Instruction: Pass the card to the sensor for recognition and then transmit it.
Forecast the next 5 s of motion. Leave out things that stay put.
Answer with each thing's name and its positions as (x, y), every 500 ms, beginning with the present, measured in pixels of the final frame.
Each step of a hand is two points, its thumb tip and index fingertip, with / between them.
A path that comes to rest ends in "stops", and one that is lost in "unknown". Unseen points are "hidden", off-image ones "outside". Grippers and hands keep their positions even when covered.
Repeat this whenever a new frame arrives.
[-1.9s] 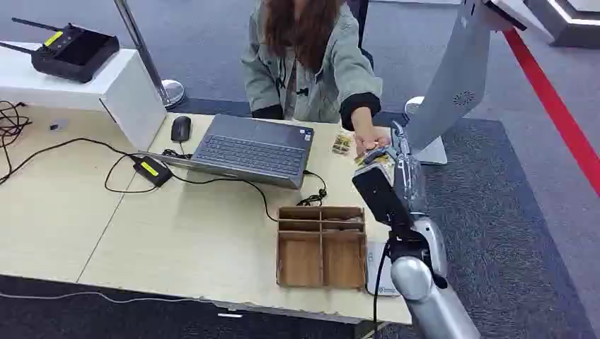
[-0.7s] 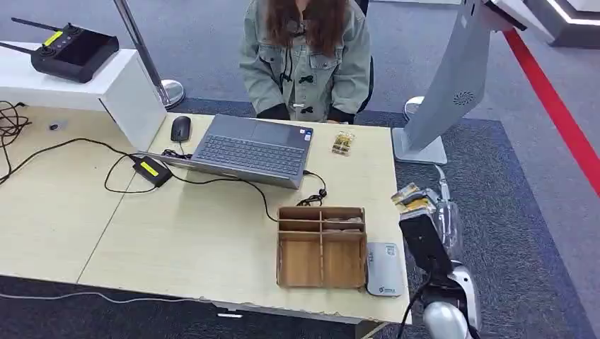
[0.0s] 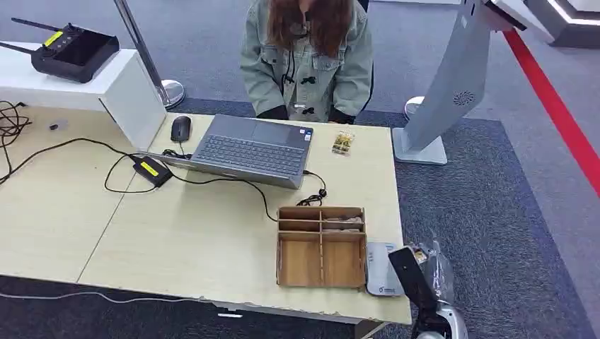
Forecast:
yellow card packet: (415, 257) (431, 219) (425, 184) (392, 150) (360, 116) (343, 106) (343, 124) (344, 141) stops
right robot hand: (407, 258)/(412, 249) (420, 221)/(426, 212) (411, 186)/(418, 176) (378, 153)/(385, 142) (345, 120)/(353, 107) (327, 122)/(336, 103) (326, 166)/(338, 133) (325, 210)/(340, 163) (325, 219)/(337, 179) (325, 224)/(334, 192) (325, 228)/(332, 202)

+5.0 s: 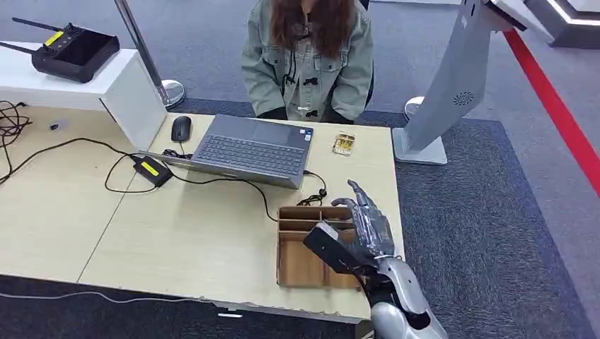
beige card packet: (344, 223) (344, 223) (344, 223) (344, 223) (344, 223) (340, 210) (340, 188) (346, 115) (342, 92) hidden hidden
right robot hand: (324, 228)/(332, 202) (328, 230)/(335, 204) (332, 230)/(337, 212) (334, 229)/(338, 216) (335, 228)/(338, 219) (336, 215)/(338, 206) (343, 196)/(344, 185) (351, 127)/(353, 116) (339, 99)/(345, 90) (316, 108)/(341, 82) (327, 150)/(363, 110)

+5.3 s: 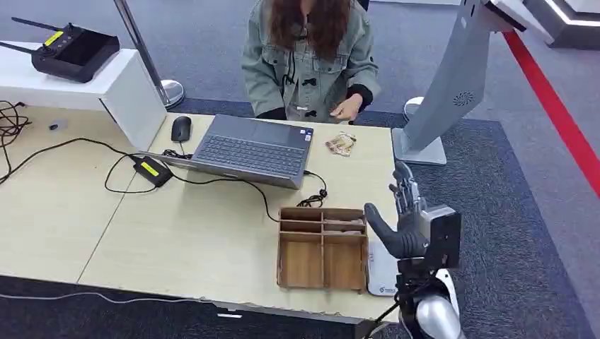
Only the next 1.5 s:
right robot hand: (368, 207)/(395, 173) (376, 238)/(411, 220) (376, 239)/(411, 223) (379, 233)/(408, 220)

